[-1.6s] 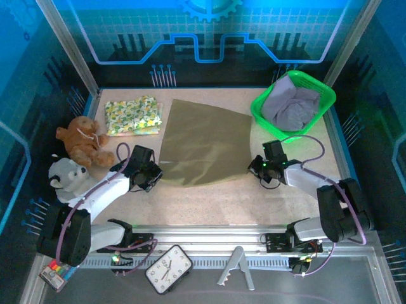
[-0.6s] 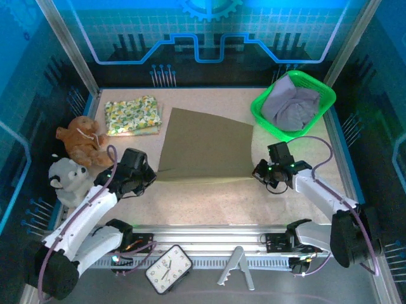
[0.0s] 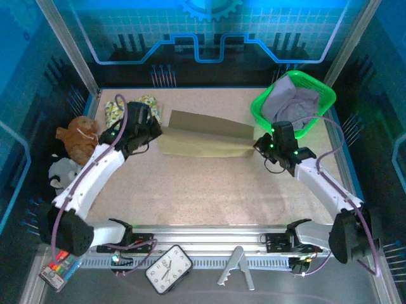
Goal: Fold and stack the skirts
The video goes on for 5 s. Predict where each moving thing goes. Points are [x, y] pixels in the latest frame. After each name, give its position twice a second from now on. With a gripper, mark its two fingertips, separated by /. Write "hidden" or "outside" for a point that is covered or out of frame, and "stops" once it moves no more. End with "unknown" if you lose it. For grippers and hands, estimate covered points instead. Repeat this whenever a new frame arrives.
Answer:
olive green skirt: [206, 136] [205, 134] [203, 133] [203, 132] [204, 133] [206, 140] [207, 149] [209, 157] stops
robot's left gripper: [155, 128]/[156, 128] [163, 108]/[163, 108] [166, 103]/[166, 103] [169, 105]/[170, 105] [164, 111]/[182, 101] [180, 118]/[195, 107] [180, 133]/[194, 121] [181, 151]/[197, 139] [182, 142]/[197, 129] [175, 141]/[191, 131] [191, 149]/[206, 136]
robot's right gripper: [258, 144]/[258, 145] [254, 128]/[254, 128] [253, 132]/[253, 132] [250, 131]/[251, 131] [244, 115]/[260, 129] [226, 121]/[242, 132] [222, 129]/[239, 138] [225, 141]/[243, 149] [224, 137]/[241, 146] [234, 134]/[253, 143] [227, 145]/[238, 151]

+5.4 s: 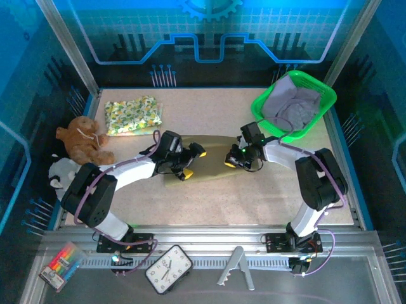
olive green skirt: [210, 158] [212, 158] [213, 159] [214, 159] [213, 159] [213, 158] [213, 157] [213, 157] [210, 157] [206, 157] [201, 157]
robot's left gripper: [192, 172]/[204, 155] [183, 176]/[195, 161] [183, 175]/[196, 160] [190, 156]/[209, 149] [213, 147]/[217, 146] [215, 143]/[224, 141] [211, 152]/[218, 149] [215, 170]/[219, 168] [216, 173]/[221, 171] [163, 161]/[172, 154] [171, 162]/[171, 162]
robot's right gripper: [226, 163]/[226, 163] [237, 166]/[239, 167] [247, 162]/[255, 167] [251, 161]/[267, 175] [250, 165]/[260, 179] [248, 163]/[256, 177] [249, 162]/[256, 175] [248, 160]/[254, 172] [253, 163]/[253, 164] [250, 152]/[251, 152] [214, 146]/[215, 146]

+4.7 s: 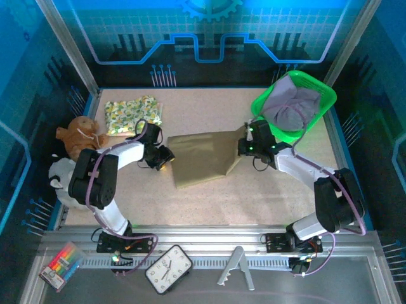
olive green skirt: [205, 156] [199, 157] [194, 159] [194, 160] [195, 160] [195, 161] [193, 160] [193, 159] [196, 159] stops
robot's left gripper: [166, 165]/[172, 160] [172, 161]/[172, 161] [172, 161]/[172, 161] [171, 161]/[172, 161] [166, 162]/[170, 159] [162, 152]/[167, 149] [187, 162]/[190, 159] [188, 155]/[192, 151] [193, 149]/[204, 145] [177, 151]/[195, 142] [173, 164]/[189, 152]
robot's right gripper: [241, 144]/[241, 144] [201, 155]/[202, 154] [193, 169]/[194, 168] [192, 177]/[192, 174] [191, 176]/[195, 164] [210, 143]/[210, 143] [202, 146]/[203, 146] [208, 162]/[210, 162] [216, 164]/[228, 169] [235, 139]/[256, 142] [216, 136]/[231, 134]

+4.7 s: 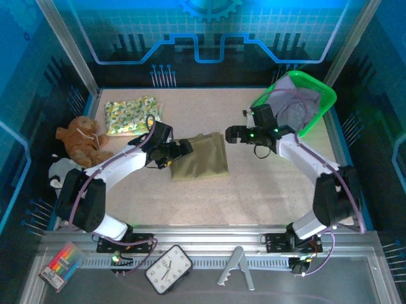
robot's left gripper: [171, 161]/[189, 151] [172, 164]/[189, 152] [171, 155]/[187, 147] [163, 157]/[181, 147] [166, 151]/[178, 145] [171, 150]/[171, 149] [169, 149]/[170, 149] [169, 150]/[170, 149] [170, 151]/[174, 150] [173, 139]/[187, 132] [181, 153]/[196, 143]
robot's right gripper: [229, 135]/[249, 135] [215, 138]/[224, 137] [207, 140]/[214, 138] [207, 143]/[208, 143] [200, 136]/[201, 135] [202, 135]/[203, 134] [212, 136]/[217, 135] [198, 143]/[199, 143] [208, 155]/[209, 156] [211, 155]/[214, 156] [212, 156]/[214, 157]

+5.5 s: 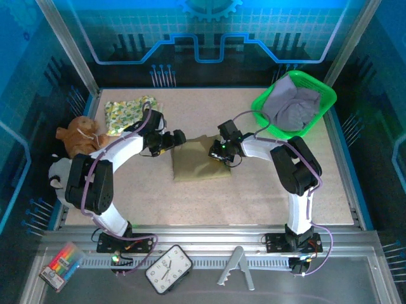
olive green skirt: [201, 158] [203, 158] [204, 158] [205, 158] [205, 158] [205, 158] [205, 158] [204, 158] [199, 155] [181, 145] [167, 133]
robot's left gripper: [165, 150]/[183, 142] [165, 159]/[183, 149] [179, 163]/[190, 147] [184, 165]/[193, 148] [182, 158]/[195, 143] [167, 154]/[181, 148] [176, 159]/[185, 155] [180, 157]/[185, 155] [174, 153]/[174, 153] [161, 136]/[161, 136] [157, 111]/[157, 111]
robot's right gripper: [211, 156]/[214, 157] [205, 148]/[223, 155] [195, 130]/[212, 138] [195, 133]/[211, 143] [200, 135]/[216, 144] [211, 155]/[212, 156] [212, 164]/[213, 164] [212, 164]/[213, 164] [211, 159]/[216, 161] [222, 135]/[241, 143] [238, 130]/[260, 137]

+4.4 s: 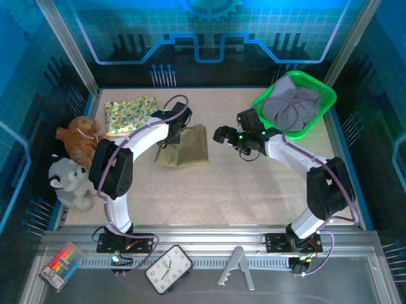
olive green skirt: [184, 148] [170, 135] [155, 123] [141, 110] [134, 111] [131, 112] stops
greyish purple skirt: [290, 105] [290, 105] [290, 105] [290, 105] [290, 105] [290, 105] [290, 105] [290, 105] [289, 105] [288, 104] [268, 104]
robot's left gripper: [163, 139]/[163, 139] [158, 116]/[158, 116] [143, 96]/[144, 96] [126, 94]/[126, 94] [114, 98]/[114, 98] [96, 105]/[114, 103] [121, 129]/[132, 112] [150, 144]/[156, 125] [143, 143]/[150, 125] [144, 144]/[151, 125] [144, 142]/[154, 125]
robot's right gripper: [217, 138]/[235, 146] [238, 131]/[259, 138] [239, 131]/[260, 139] [239, 130]/[261, 137] [240, 133]/[262, 140] [242, 133]/[264, 140] [247, 128]/[269, 136] [272, 117]/[294, 121] [286, 110]/[306, 112] [291, 115]/[296, 116] [300, 89]/[301, 89]

